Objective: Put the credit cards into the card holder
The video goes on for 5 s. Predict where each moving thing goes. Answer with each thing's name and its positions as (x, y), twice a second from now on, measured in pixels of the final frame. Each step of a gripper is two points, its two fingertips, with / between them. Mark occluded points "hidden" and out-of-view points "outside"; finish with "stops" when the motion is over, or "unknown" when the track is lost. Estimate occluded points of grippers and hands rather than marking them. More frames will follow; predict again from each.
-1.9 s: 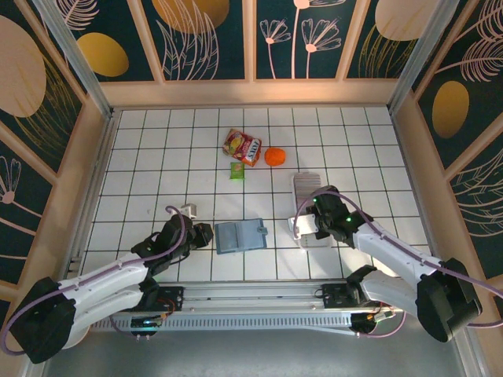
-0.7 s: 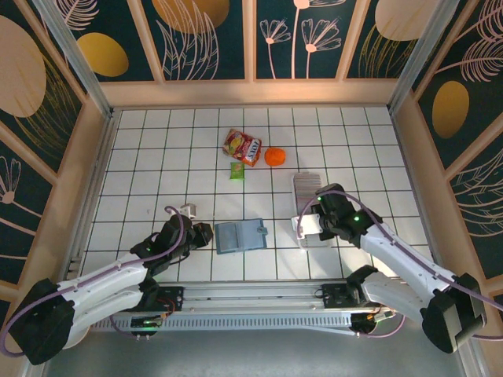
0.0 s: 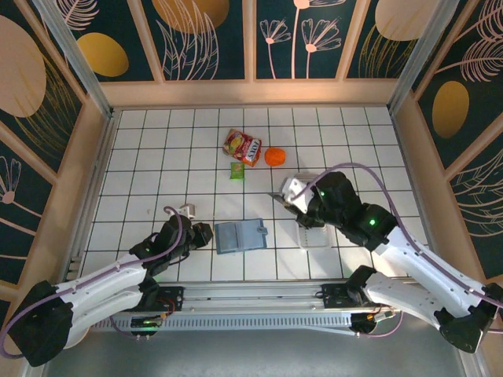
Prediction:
black credit card: (280, 199) (244, 221) (243, 225) (242, 228) (241, 231) (243, 232) (244, 233) (244, 230) (244, 228) (244, 231) (244, 233)
robot's left gripper: (210, 229)/(211, 228) (212, 231)/(213, 231) (215, 234)/(216, 234) stops
robot's right gripper: (285, 201)/(285, 201) (249, 219)/(249, 219) (248, 228)/(248, 228) (245, 229)/(245, 229) (244, 228)/(244, 228) (246, 229)/(246, 229) (248, 230)/(248, 230) (250, 226)/(250, 226) (248, 227)/(248, 227) stops

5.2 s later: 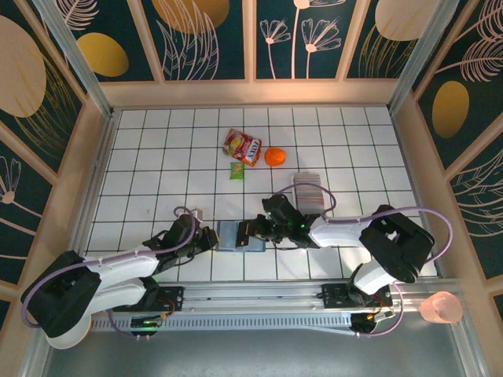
black credit card: (244, 233) (242, 235) (241, 235) (242, 234) (241, 235) (241, 235) (239, 235) (234, 235) (230, 235) stops
robot's right gripper: (248, 231)/(248, 231) (246, 232)/(246, 232) (247, 233)/(247, 233) (247, 232)/(247, 232) (246, 232)/(246, 232) (245, 232)/(245, 232) (243, 232)/(243, 232) (240, 234)/(240, 234) (234, 233)/(236, 234) (231, 234)/(235, 234) (231, 231)/(237, 232)

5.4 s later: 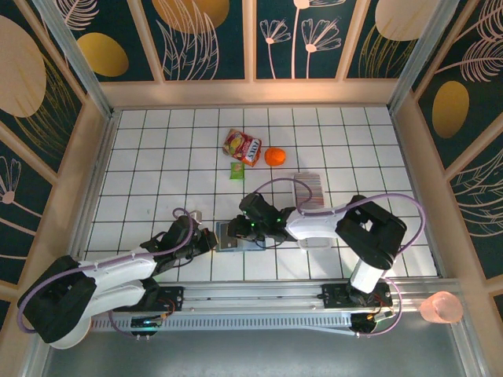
robot's left gripper: (215, 239)/(215, 239) (216, 239)/(216, 239) (216, 239)/(216, 239) (216, 239)/(216, 239) (217, 237)/(218, 237) (220, 238)/(221, 237) (219, 240)/(220, 240) (221, 239)/(222, 239) (216, 235)/(216, 235) (209, 230)/(213, 229) (214, 230)/(220, 228)
robot's right gripper: (230, 232)/(237, 234) (234, 231)/(246, 233) (242, 240)/(254, 241) (248, 240)/(261, 242) (251, 236)/(264, 238) (249, 238)/(262, 239) (238, 239)/(250, 240) (226, 239)/(238, 241) (211, 233)/(221, 234) (247, 189)/(257, 180) (309, 214)/(315, 186)

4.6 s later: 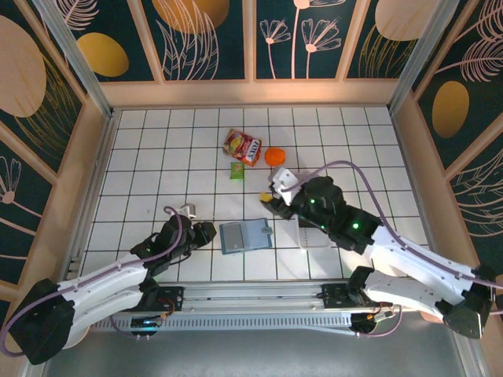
black credit card: (312, 221) (312, 221) (312, 221) hidden hidden hidden hidden (256, 215) (253, 227) (249, 231) (248, 231)
robot's left gripper: (210, 229)/(214, 227) (215, 230)/(222, 228) (220, 233)/(227, 231) (223, 230)/(228, 229) (223, 230)/(228, 229) (223, 226)/(227, 224) (213, 216)/(217, 214) (216, 231)/(221, 229) (220, 233)/(223, 232) stops
robot's right gripper: (262, 193)/(272, 180) (312, 223)/(315, 194) (310, 223)/(309, 200) (309, 216)/(308, 207) (310, 214)/(309, 209) (311, 214)/(310, 212) (281, 184)/(281, 184) (258, 223)/(258, 223) (254, 227)/(254, 227) (250, 229)/(250, 229) (250, 228)/(250, 228)

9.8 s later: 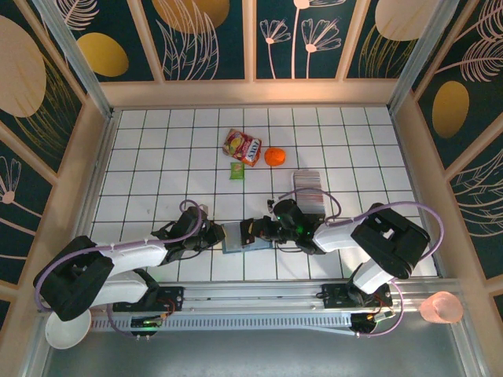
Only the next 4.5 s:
blue card holder: (247, 236) (246, 237) (246, 238) (246, 238) (246, 238) (249, 237) (255, 236) (261, 234) stops
black credit card: (233, 236) (233, 237) (233, 238) (233, 238) (233, 238) (235, 237) (242, 236) (249, 234) stops
black credit card: (248, 232) (248, 233) (247, 235) (247, 236) (247, 236) (248, 236) (253, 234) (258, 233) stops
robot's right gripper: (251, 230)/(251, 230) (251, 232)/(251, 232) (249, 233)/(249, 233) (247, 233)/(250, 235) (244, 234)/(249, 235) (242, 233)/(251, 234) (244, 230)/(261, 231) (254, 230)/(271, 230) (255, 231)/(272, 230) (251, 232)/(267, 232)

